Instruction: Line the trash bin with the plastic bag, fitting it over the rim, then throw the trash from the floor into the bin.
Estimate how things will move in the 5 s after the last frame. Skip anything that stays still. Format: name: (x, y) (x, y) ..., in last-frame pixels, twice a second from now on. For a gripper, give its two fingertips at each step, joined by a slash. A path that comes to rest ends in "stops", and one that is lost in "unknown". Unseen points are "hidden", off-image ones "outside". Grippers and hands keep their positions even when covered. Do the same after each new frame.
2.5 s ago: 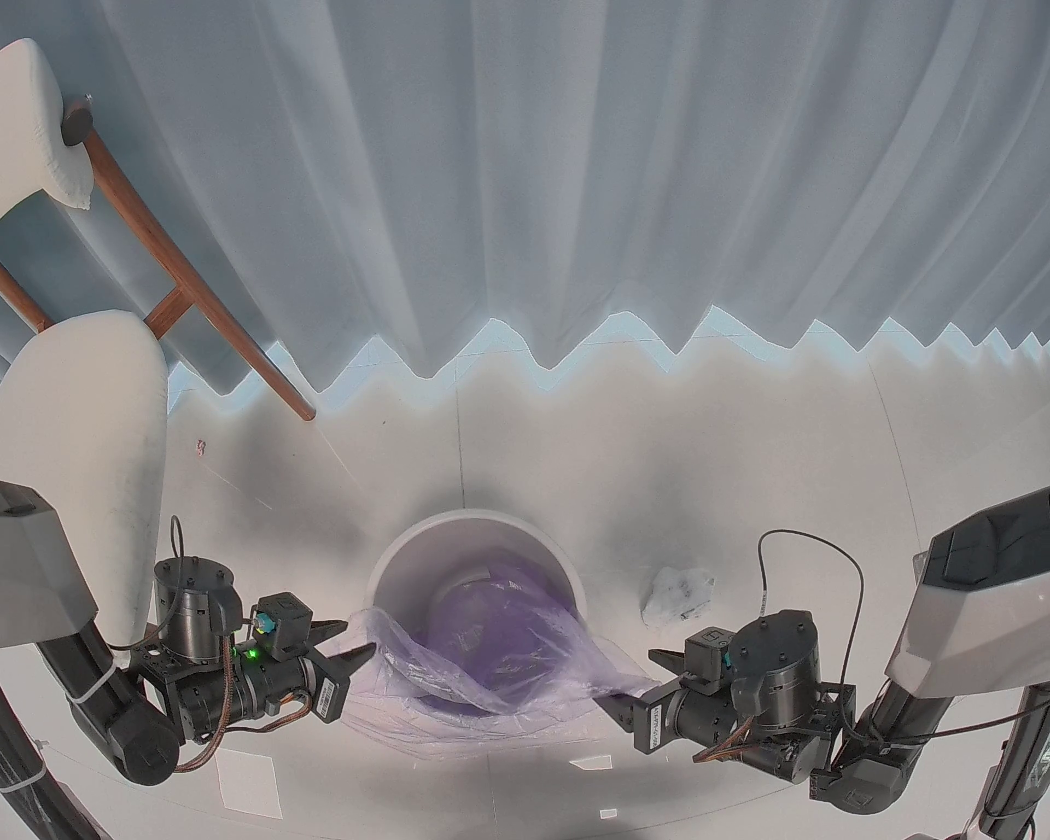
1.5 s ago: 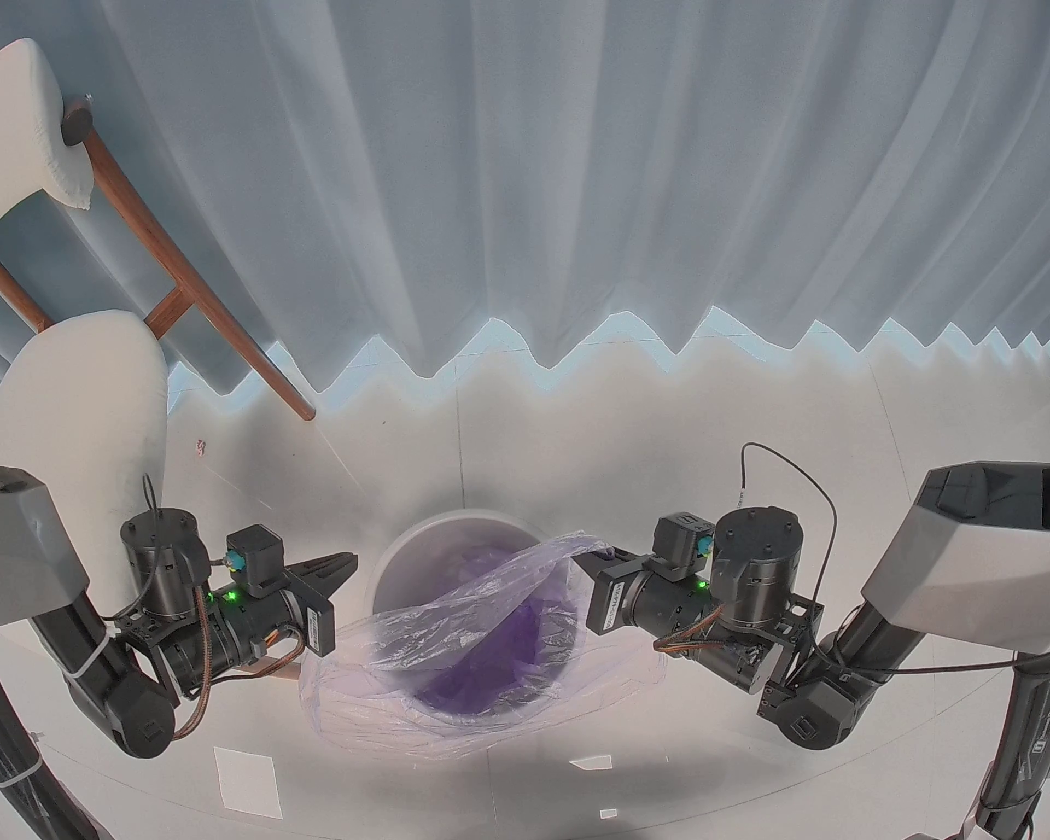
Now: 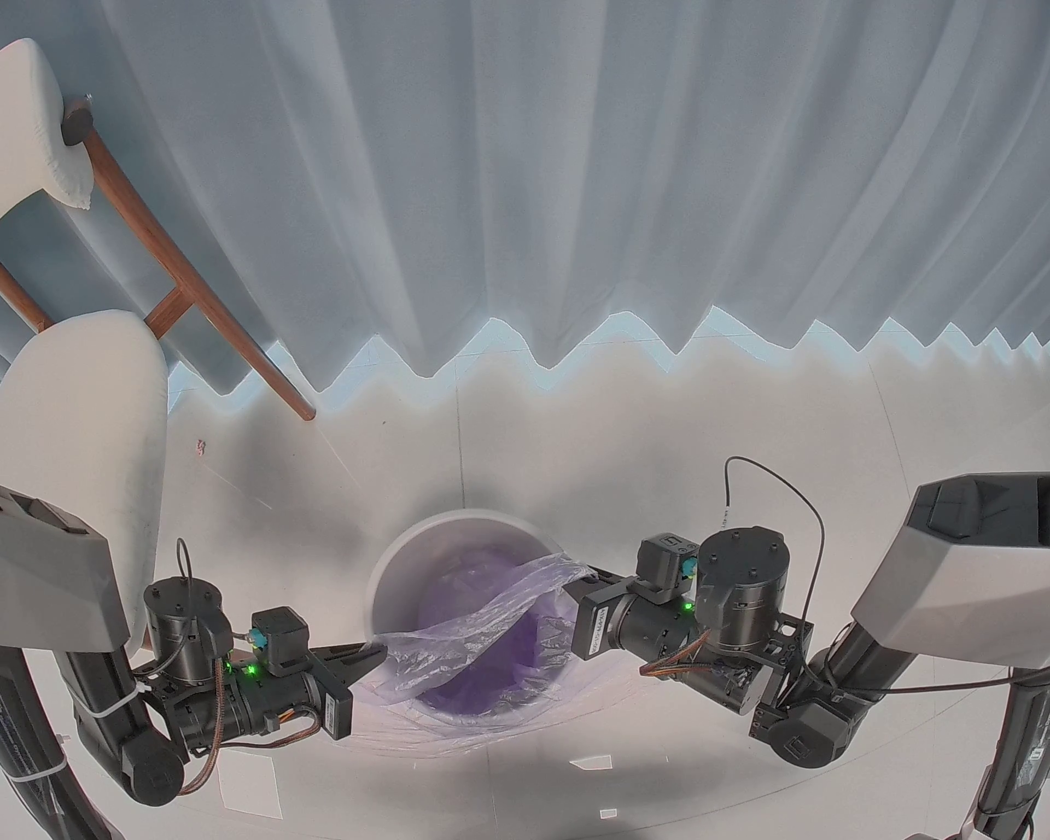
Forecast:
purple plastic bag: (479, 658) (480, 666) (481, 679) (483, 679) (483, 669) (487, 669) (487, 684) (489, 697) stops
round grey trash bin: (476, 617) (476, 638) (477, 682) (480, 703) stops
robot's left gripper: (379, 647)/(383, 650) (386, 600)/(390, 603) (366, 569)/(370, 571) (367, 563)/(371, 565) (360, 548)/(364, 549) (358, 553)/(362, 555) (348, 574)/(351, 575) (350, 596)/(354, 598) (346, 613)/(349, 614) (341, 619)/(344, 620) (341, 632)/(344, 633)
robot's right gripper: (556, 575)/(561, 573) (556, 576)/(560, 574) (558, 572)/(562, 571) (548, 568)/(553, 566) (556, 518)/(560, 518) (588, 528)/(592, 528) (588, 561)/(592, 560) (588, 572)/(592, 571) (584, 578)/(590, 577) (564, 603)/(629, 603) (588, 617)/(651, 618)

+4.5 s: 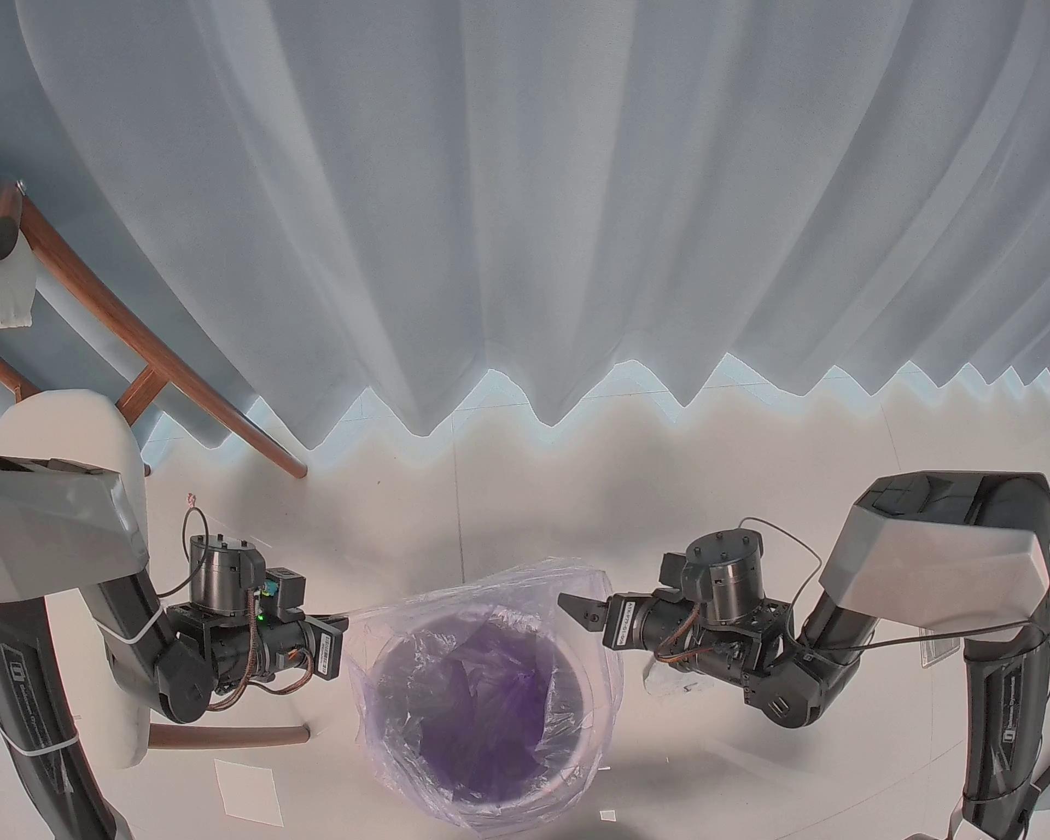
robot's left gripper: (341, 619)/(344, 620) (341, 632)/(344, 633) (331, 658)/(334, 660) (321, 648)/(340, 656) (280, 625)/(350, 655) (285, 614)/(361, 649) (337, 726)/(416, 744) (360, 750)/(443, 769) (356, 750)/(439, 779) (353, 749)/(436, 779) (347, 741)/(431, 770)
robot's right gripper: (564, 603)/(629, 603) (588, 617)/(651, 618) (615, 631)/(619, 631) (610, 634)/(629, 634) (592, 626)/(657, 625) (597, 622)/(662, 620) (621, 617)/(686, 622) (629, 626)/(694, 631) (628, 633)/(693, 637) stops

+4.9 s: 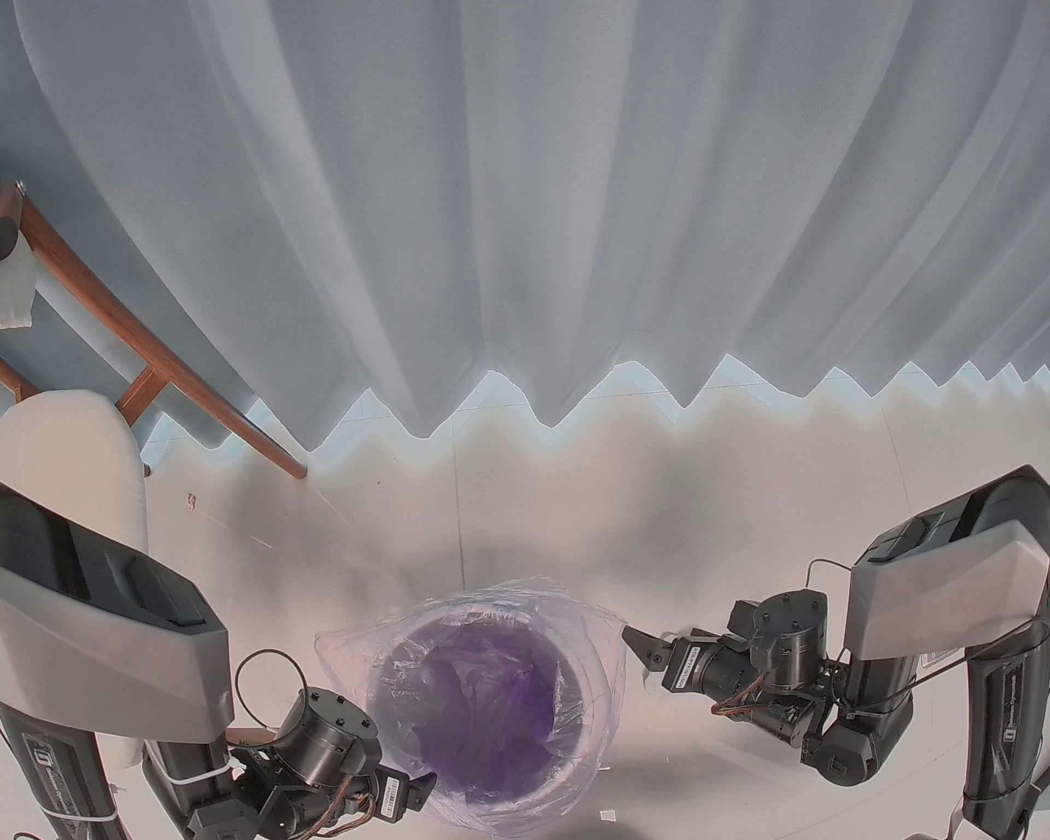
purple plastic bag: (481, 707) (481, 709) (466, 712) (461, 712) (477, 700) (482, 697) (482, 697) (481, 662) (479, 617) stops
round grey trash bin: (482, 709) (481, 709) (481, 707) (479, 707) (491, 693) (494, 691) (494, 691) (492, 655) (491, 610) stops
crumpled white paper: (681, 663) (681, 663) (681, 663) (681, 663) (681, 663) (681, 663) (681, 663) (680, 635) (679, 600) stops
robot's left gripper: (346, 746)/(430, 776) (383, 750)/(390, 753) (336, 775)/(340, 777) (331, 775)/(335, 776) (308, 741)/(392, 765) (288, 695)/(382, 716) (360, 695)/(420, 676) (339, 710)/(371, 680) (372, 747)/(439, 723) (379, 751)/(443, 706) (398, 716)/(401, 714)
robot's right gripper: (628, 638)/(693, 641) (627, 636)/(692, 639) (630, 643)/(695, 646) (631, 644)/(696, 647) (631, 645)/(696, 647) (632, 646)/(697, 649) (638, 646)/(703, 650) (647, 645)/(712, 650) (651, 636)/(715, 644) (657, 631)/(720, 644) (657, 630)/(720, 643)

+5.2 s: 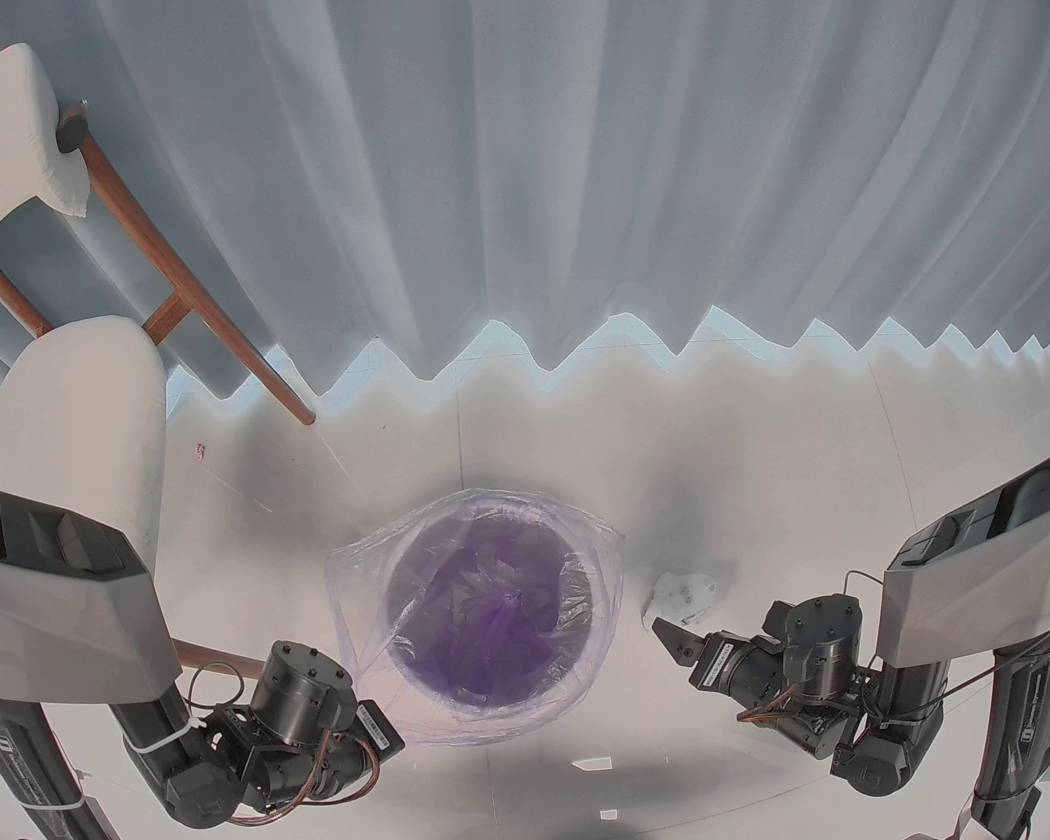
purple plastic bag: (481, 617) (481, 618) (482, 617) (483, 615) (484, 614) (485, 614) (486, 614) (492, 620) (515, 642) (499, 640) (502, 640)
round grey trash bin: (491, 610) (489, 609) (489, 609) (489, 609) (489, 609) (489, 609) (489, 609) (495, 614) (523, 642) (500, 635) (505, 633)
robot's left gripper: (393, 738)/(396, 736) (365, 755)/(368, 754) (378, 753)/(382, 753) (394, 734)/(398, 734) (413, 740)/(417, 739) (418, 736)/(422, 736) (422, 736)/(426, 736) (430, 738)/(435, 738) (432, 736)/(436, 736) (426, 739)/(430, 740) (400, 732)/(450, 738)
robot's right gripper: (657, 630)/(721, 643) (657, 630)/(720, 643) (657, 635)/(720, 648) (606, 671)/(674, 673) (575, 681)/(644, 682) (620, 679)/(624, 679) (612, 673)/(638, 675) (583, 658)/(652, 665) (624, 658)/(634, 659) (604, 648)/(614, 650) (595, 649)/(605, 650)

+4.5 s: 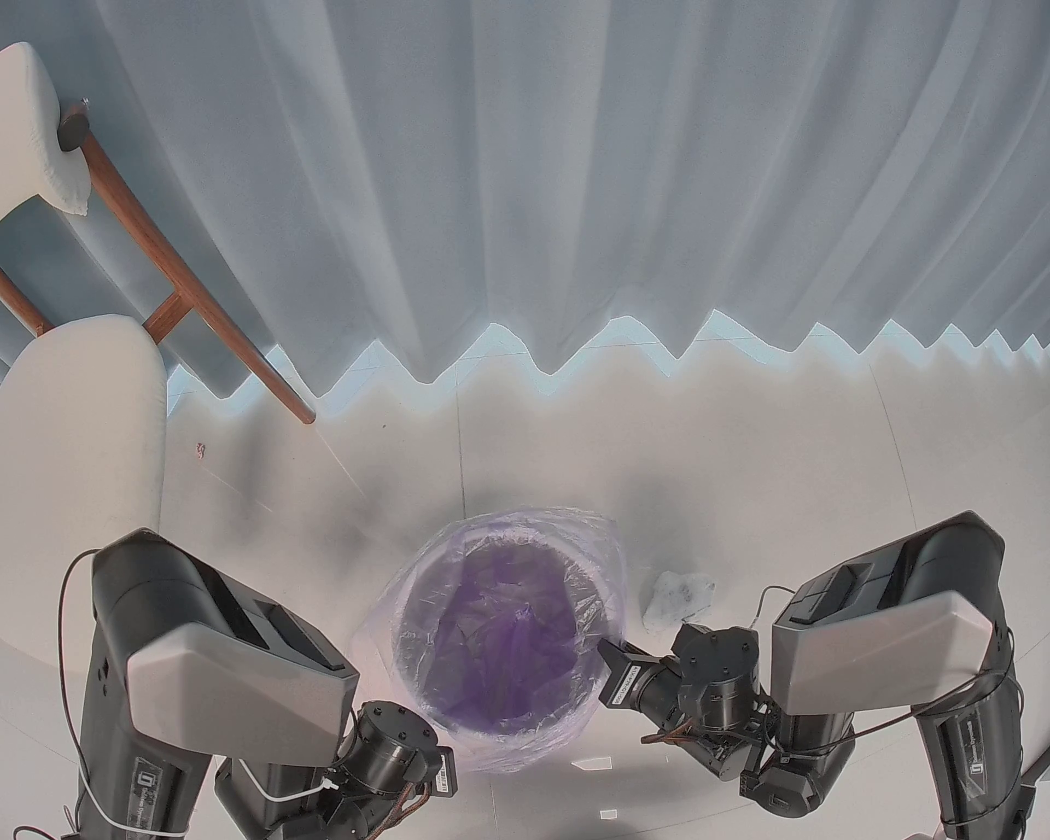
purple plastic bag: (499, 640) (502, 640) (506, 640) (502, 640) (502, 640) (499, 638) (486, 628) stops
round grey trash bin: (500, 635) (505, 633) (510, 631) (505, 630) (505, 630) (501, 628) (483, 618) stops
robot's left gripper: (426, 739)/(430, 740) (400, 732)/(450, 738) (351, 653)/(438, 650) (317, 608)/(400, 593) (323, 604)/(397, 586) (326, 607)/(397, 588) (324, 608)/(391, 587) (341, 580)/(412, 560) (299, 575)/(367, 551) (325, 589)/(395, 568) (299, 587)/(364, 562)
robot's right gripper: (604, 648)/(614, 650) (595, 649)/(605, 650) (584, 651)/(618, 654) (586, 649)/(654, 658) (616, 655)/(683, 666) (627, 654)/(694, 664) (622, 659)/(689, 666) (623, 657)/(690, 664) stops

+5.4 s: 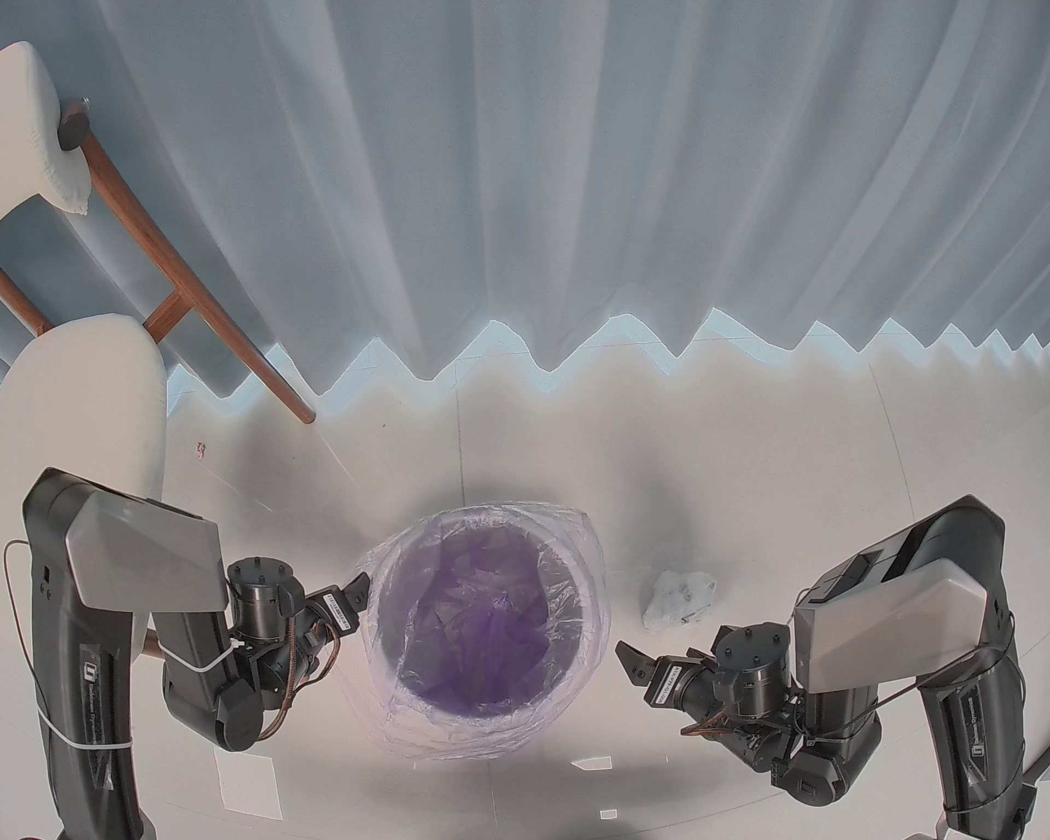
purple plastic bag: (481, 630) (476, 628) (481, 625) (471, 614) (463, 618) (464, 617) (464, 617) (460, 598) (450, 551) (446, 532) (446, 532)
round grey trash bin: (481, 620) (477, 618) (482, 617) (474, 604) (464, 605) (466, 605) (466, 605) (462, 585) (452, 535) (448, 515) (448, 515)
crumpled white paper: (679, 600) (679, 600) (679, 600) (679, 600) (679, 600) (679, 600) (679, 600) (675, 586) (665, 549) (666, 528) (674, 516)
robot's left gripper: (300, 600)/(363, 576) (297, 610)/(356, 584) (314, 612)/(376, 589) (310, 612)/(373, 592) (286, 629)/(349, 608) (269, 630)/(334, 607) (255, 621)/(329, 600) (309, 624)/(391, 611) (284, 602)/(363, 585) (244, 565)/(321, 549) (206, 542)/(275, 519)
robot's right gripper: (621, 652)/(688, 659) (607, 639)/(674, 647) (597, 636)/(664, 644) (587, 650)/(654, 652) (587, 646)/(655, 649) (593, 622)/(664, 628) (643, 623)/(716, 631) (736, 625)/(807, 633) (682, 571)/(755, 575) (657, 522)/(722, 526) (648, 526)/(704, 535)

